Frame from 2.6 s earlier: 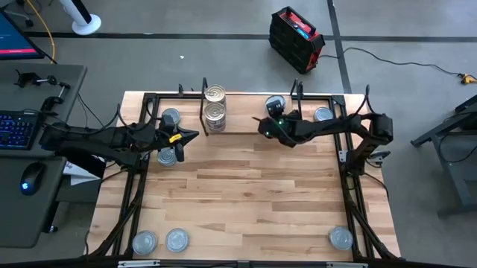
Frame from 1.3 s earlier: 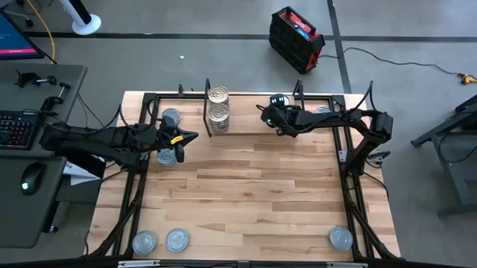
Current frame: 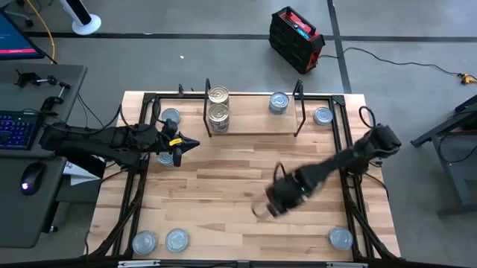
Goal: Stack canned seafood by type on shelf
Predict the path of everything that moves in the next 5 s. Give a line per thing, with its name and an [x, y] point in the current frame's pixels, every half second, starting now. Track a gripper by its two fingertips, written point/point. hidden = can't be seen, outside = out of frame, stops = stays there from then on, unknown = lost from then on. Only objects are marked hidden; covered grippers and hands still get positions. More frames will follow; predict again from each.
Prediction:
short silver seafood can: [341, 238] [325, 233] [310, 227] [299, 216] [290, 202] [281, 188] [274, 176] [269, 171] [258, 159] [258, 128] [250, 115]
robot's left gripper: [200, 143]/[200, 143] [200, 143]/[200, 143] [200, 153]/[200, 153] [197, 161]/[197, 161] [198, 154]/[198, 154] [199, 148]/[199, 148] [199, 148]/[199, 148] [199, 148]/[199, 148] [198, 150]/[198, 150] [195, 153]/[195, 153] [195, 153]/[195, 153]
robot's right gripper: [280, 212]/[287, 208] [337, 242]/[340, 239] [327, 233]/[327, 233] [261, 199]/[261, 199] [252, 188]/[252, 188] [274, 220]/[284, 211] [266, 206]/[279, 197] [266, 193]/[273, 189] [254, 187]/[258, 187] [258, 128]/[259, 131] [248, 114]/[250, 117]

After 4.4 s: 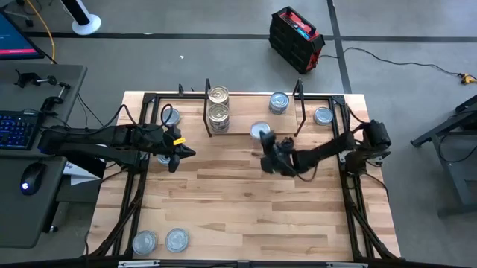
short silver seafood can: [260, 131] [251, 114] [244, 118] [244, 115] [244, 115] [244, 115] hidden hidden hidden [245, 105] [245, 105]
robot's left gripper: [195, 153]/[195, 153] [195, 153]/[195, 153] [195, 153]/[195, 153] [195, 153]/[195, 153] [194, 153]/[194, 153] [194, 151]/[194, 151] [194, 149]/[194, 149] [194, 149]/[194, 149] [194, 149]/[194, 149] [193, 153]/[193, 153] [174, 194]/[174, 194]
robot's right gripper: [260, 134]/[261, 137] [251, 114]/[252, 117] [244, 114]/[246, 122] [248, 108]/[250, 116] [251, 111]/[255, 119] [245, 125]/[247, 126] [243, 129]/[243, 129] [245, 123]/[245, 123] [248, 114]/[248, 114] [259, 114]/[259, 114] [279, 149]/[279, 149]

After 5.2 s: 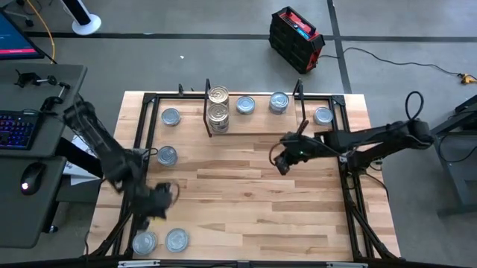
short silver seafood can: [177, 240] hidden hidden hidden hidden [244, 185] [236, 185] [233, 182] [233, 183] [233, 183] [235, 179]
robot's left gripper: [166, 216]/[166, 216] [182, 246]/[182, 246] [199, 225]/[199, 225] [247, 192]/[247, 192] [229, 178]/[229, 178] [228, 178]/[228, 178] [232, 181]/[232, 181] [224, 170]/[224, 170] [219, 180]/[219, 180] [223, 182]/[223, 182] [224, 182]/[224, 182]
robot's right gripper: [274, 159]/[274, 159] [276, 168]/[276, 168] [284, 179]/[284, 179] [293, 177]/[293, 177] [283, 187]/[283, 187] [258, 190]/[258, 190] [246, 186]/[246, 186] [246, 183]/[246, 183] [244, 185]/[244, 185] [238, 185]/[238, 185] [232, 179]/[232, 179]

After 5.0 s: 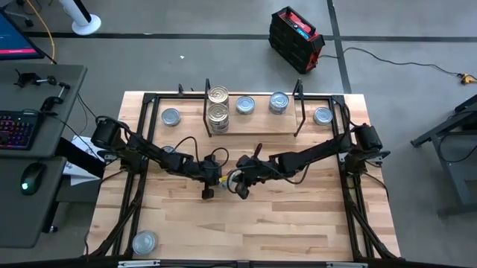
short silver seafood can: [235, 179] [241, 174] [257, 170] [259, 171] [253, 174] [245, 190] [238, 207] [233, 218] stops
robot's left gripper: [224, 182]/[224, 182] [230, 181]/[230, 181] [225, 180]/[225, 180] [210, 172]/[210, 172] [211, 171]/[211, 171] [210, 151]/[210, 151] [195, 119]/[195, 119] [199, 140]/[199, 140] [212, 179]/[212, 179] [229, 210]/[229, 210] [229, 214]/[229, 214]
robot's right gripper: [233, 179]/[233, 179] [230, 171]/[230, 171] [232, 166]/[232, 166] [258, 173]/[258, 165] [257, 178]/[253, 165] [251, 178]/[248, 168] [249, 182]/[249, 181] [251, 190]/[251, 187] [260, 228]/[260, 228] [259, 235]/[259, 235] [249, 216]/[249, 216]

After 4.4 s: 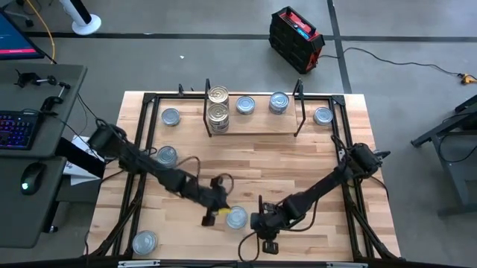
short silver seafood can: [236, 217] [235, 219] [234, 221] [232, 222] [228, 221] [225, 221] hidden hidden hidden hidden hidden
robot's left gripper: [229, 208]/[229, 208] [229, 214]/[229, 214] [228, 216]/[228, 216] [225, 212]/[225, 212] [220, 199]/[220, 199] [200, 195]/[200, 195] [196, 203]/[196, 203] [194, 185]/[194, 185] [186, 170]/[186, 170] [186, 162]/[186, 162] [187, 158]/[187, 158]
robot's right gripper: [261, 236]/[261, 236] [251, 218]/[251, 218] [244, 211]/[244, 211] [234, 214]/[234, 214] [230, 207]/[230, 207] [224, 227]/[223, 219] [229, 229]/[224, 216] [232, 206]/[231, 200] [247, 129]/[248, 125] [251, 108]/[253, 103] [252, 109]/[253, 104]

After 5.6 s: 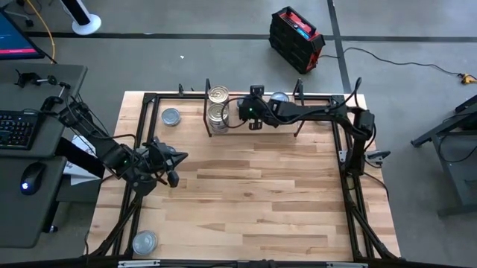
robot's right gripper: [248, 105]/[248, 100] [248, 106]/[249, 99] [245, 109]/[246, 103] [246, 111]/[247, 104] [244, 107]/[245, 100] [242, 109]/[243, 102] [241, 113]/[243, 104] [241, 112]/[243, 100] [242, 112]/[245, 100] [252, 121]/[256, 109] [248, 152]/[248, 151]

